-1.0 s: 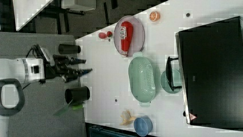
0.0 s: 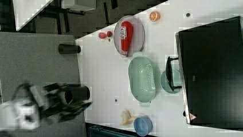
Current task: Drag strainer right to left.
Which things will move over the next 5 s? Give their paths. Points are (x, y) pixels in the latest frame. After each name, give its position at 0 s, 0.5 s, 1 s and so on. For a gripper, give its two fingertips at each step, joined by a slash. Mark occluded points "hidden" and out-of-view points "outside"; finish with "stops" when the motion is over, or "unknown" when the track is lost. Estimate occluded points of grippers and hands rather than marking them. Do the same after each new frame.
green oval strainer: (142, 79) (142, 79) (142, 79) (141, 79) (140, 78) (134, 78) (125, 82) (119, 81) (112, 79) (106, 78) (103, 79)
black robot gripper: (86, 89)/(92, 103) (118, 84)/(122, 99) (138, 80)/(141, 96) (141, 78)/(144, 93) (142, 76)/(144, 91) (132, 75)/(134, 90) (125, 80)/(127, 93) (119, 78)/(121, 91) (113, 76)/(114, 89) (107, 76)/(108, 88) (104, 78)/(104, 90)

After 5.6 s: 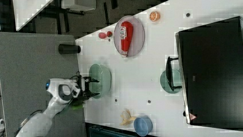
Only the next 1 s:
black robot gripper: (99, 82)/(100, 93) (80, 74)/(85, 89) (62, 67)/(71, 85)

